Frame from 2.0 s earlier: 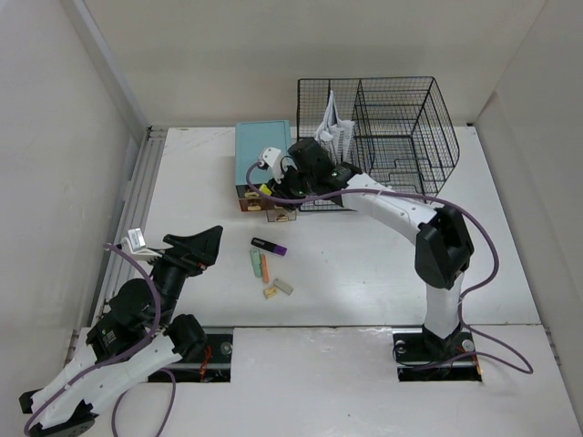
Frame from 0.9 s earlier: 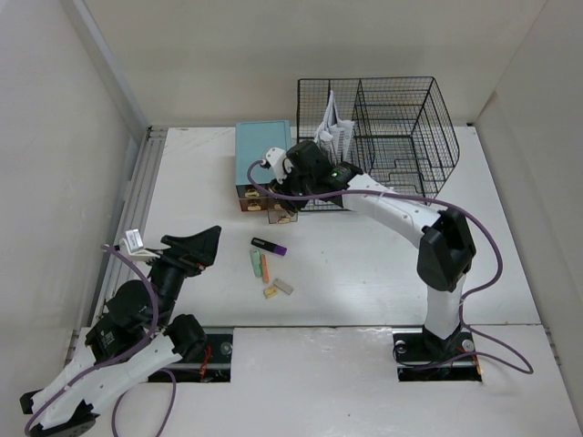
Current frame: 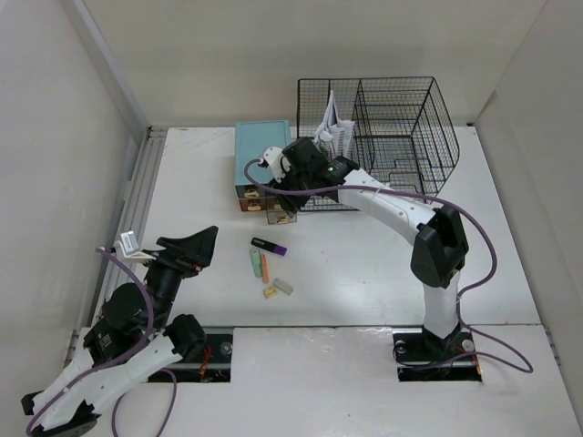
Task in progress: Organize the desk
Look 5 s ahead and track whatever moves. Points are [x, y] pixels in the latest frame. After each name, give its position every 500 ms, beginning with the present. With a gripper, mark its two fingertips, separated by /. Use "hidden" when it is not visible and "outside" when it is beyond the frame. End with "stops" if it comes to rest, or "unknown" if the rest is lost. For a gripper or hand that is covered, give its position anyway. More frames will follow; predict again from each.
black and purple highlighter: [269, 246] [269, 246] hidden hidden hidden hidden hidden [265, 220] [270, 196] [270, 187] [270, 187]
robot's right gripper: [282, 208]/[288, 200] [282, 207]/[285, 202] [284, 270]/[283, 263] [270, 260]/[272, 248] [272, 256]/[276, 241] [273, 257]/[278, 242] [276, 259]/[278, 252] [262, 223]/[264, 215] [280, 193]/[284, 186] [273, 194]/[277, 187] [274, 196]/[278, 190]

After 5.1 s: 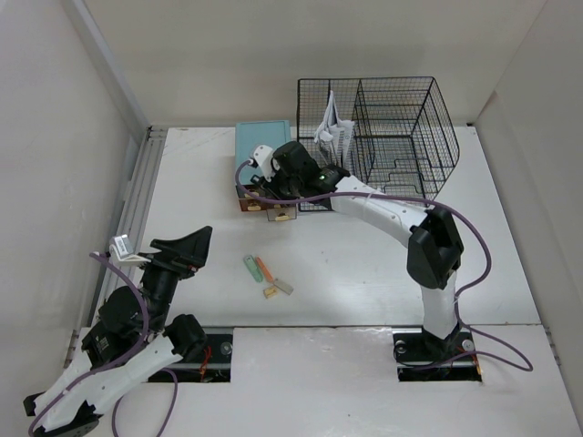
black and purple highlighter: [270, 187] [274, 187] [282, 201] hidden hidden hidden hidden hidden hidden hidden hidden
smoky drawer with gold handle: [281, 207] [281, 207] [281, 207] [281, 207] hidden hidden [280, 189] stops
robot's left gripper: [192, 236]/[208, 226] [192, 236]/[208, 226] [192, 236]/[208, 226] [195, 234]/[211, 224] [204, 236]/[220, 226] [225, 239]/[234, 234] [240, 226]/[250, 216] [247, 211]/[256, 200] [251, 213]/[259, 203] [250, 209]/[255, 202] [251, 217]/[255, 212]
robot's right gripper: [274, 196]/[278, 190] [276, 199]/[282, 190] [278, 190]/[284, 182] [280, 226]/[280, 226] [280, 217]/[280, 217] [277, 201]/[277, 201] [294, 172]/[302, 158] [312, 173]/[319, 159] [315, 174]/[322, 160] [313, 178]/[320, 163] [312, 181]/[318, 167]

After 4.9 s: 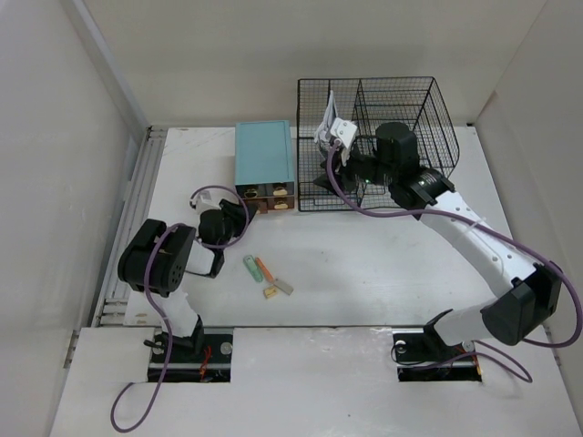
green utility knife: [253, 269] [253, 269] [253, 269] [253, 269] hidden hidden hidden hidden [198, 249] stops
orange utility knife: [264, 269] [264, 269] [264, 269] [264, 269] hidden hidden [267, 269] hidden [259, 180] [252, 206] [251, 215]
clear orange-tinted drawer: [253, 208] [253, 223] [253, 223] [253, 223] [253, 223] [253, 223] [253, 223] hidden [253, 223] stops
robot's left gripper: [251, 213]/[255, 207] [251, 238]/[257, 229] [244, 226]/[251, 220] [194, 224]/[202, 218] [197, 238]/[210, 228] [198, 238]/[211, 228] [198, 238]/[211, 228] [197, 237]/[209, 227] [190, 237]/[203, 226] stops
robot's right gripper: [313, 180]/[319, 165] [308, 189]/[315, 169] [288, 219]/[289, 216] [262, 257]/[264, 253] [255, 278]/[265, 266] [259, 273]/[266, 266] [263, 268]/[265, 266] [250, 238]/[251, 235] [258, 188]/[260, 185] [248, 208]/[250, 205] [249, 217]/[250, 214]

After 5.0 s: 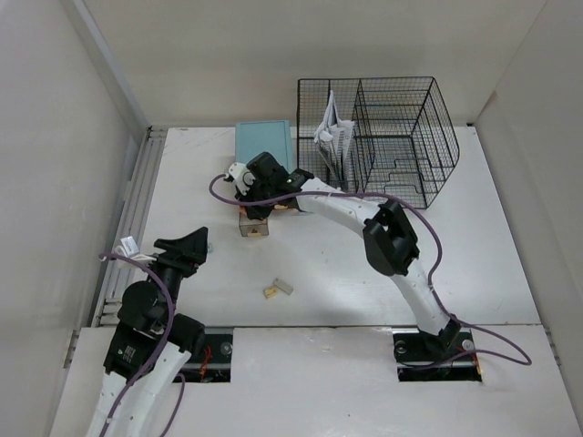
green utility knife: [198, 249] [198, 249] [198, 249] [198, 249] [198, 249] [198, 249] [197, 250] [197, 253] [202, 255] [216, 261] [223, 257]
robot's left gripper: [190, 238]/[203, 227] [190, 236]/[200, 229] [157, 234]/[174, 246] [177, 237]/[203, 256] [180, 238]/[207, 256] [181, 238]/[208, 256] [180, 238]/[208, 256] [180, 238]/[207, 256] stops
robot's right gripper: [249, 217]/[250, 214] [244, 216]/[250, 204] [213, 233]/[213, 218] [204, 248]/[206, 227] [199, 252]/[203, 227] [202, 261]/[205, 236] [201, 257]/[203, 239] [202, 265]/[203, 249] [203, 266]/[204, 258] [219, 270]/[220, 263] [231, 263]/[232, 256]

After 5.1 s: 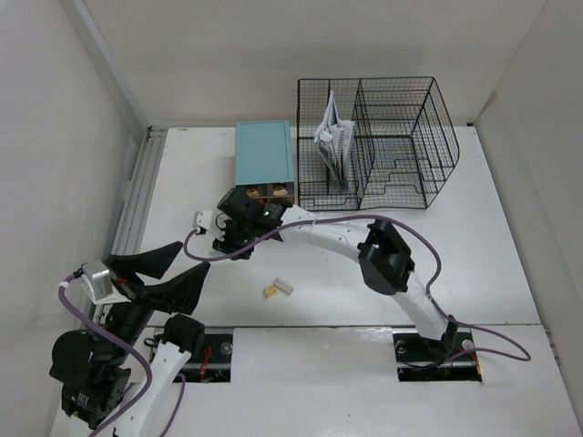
green utility knife: [223, 253] [252, 206] [252, 210] [253, 216] hidden hidden hidden hidden hidden hidden hidden
clear orange-tinted drawer: hidden [253, 223] [253, 223] [253, 223] [253, 222] [253, 217] hidden [253, 205] stops
robot's left gripper: [181, 242]/[207, 260] [183, 241]/[209, 261] [186, 241]/[211, 261] [187, 241]/[212, 261] [191, 240]/[215, 258] [202, 239]/[225, 253] [205, 238]/[226, 249] [191, 227]/[192, 227] [240, 239]/[245, 230] [260, 232]/[266, 216] [278, 217]/[281, 203]
robot's right gripper: [232, 257]/[233, 250] [256, 216]/[259, 209] [259, 214]/[262, 208] [259, 215]/[259, 214] [252, 231]/[252, 231] [257, 223]/[257, 223] [255, 212]/[255, 212] [275, 221]/[275, 218] [305, 171]/[316, 150] [315, 166]/[323, 151] [317, 170]/[325, 155]

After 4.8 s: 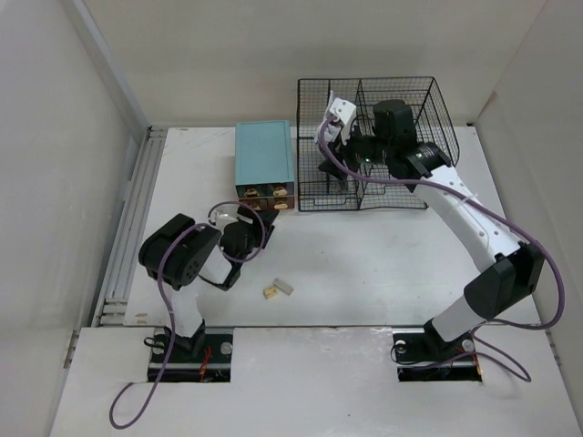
clear orange-tinted drawer: [281, 203] [281, 203] [281, 214] [281, 224] stops
robot's left gripper: [273, 224]/[277, 210] [280, 208]/[281, 202] [281, 224]/[282, 219] [282, 247]/[284, 229] [283, 219]/[284, 219] [213, 214]/[237, 201] [207, 244]/[226, 235] [208, 245]/[227, 236] [208, 245]/[228, 236] [204, 245]/[224, 236] [202, 244]/[222, 235]
robot's right gripper: [318, 166]/[326, 152] [317, 174]/[324, 160] [315, 181]/[320, 165] [311, 194]/[316, 173] [313, 188]/[314, 184] [298, 256]/[303, 225] [275, 285]/[286, 262] [277, 286]/[289, 265] [281, 280]/[283, 278] [266, 253]/[267, 250] [277, 208]/[279, 204]

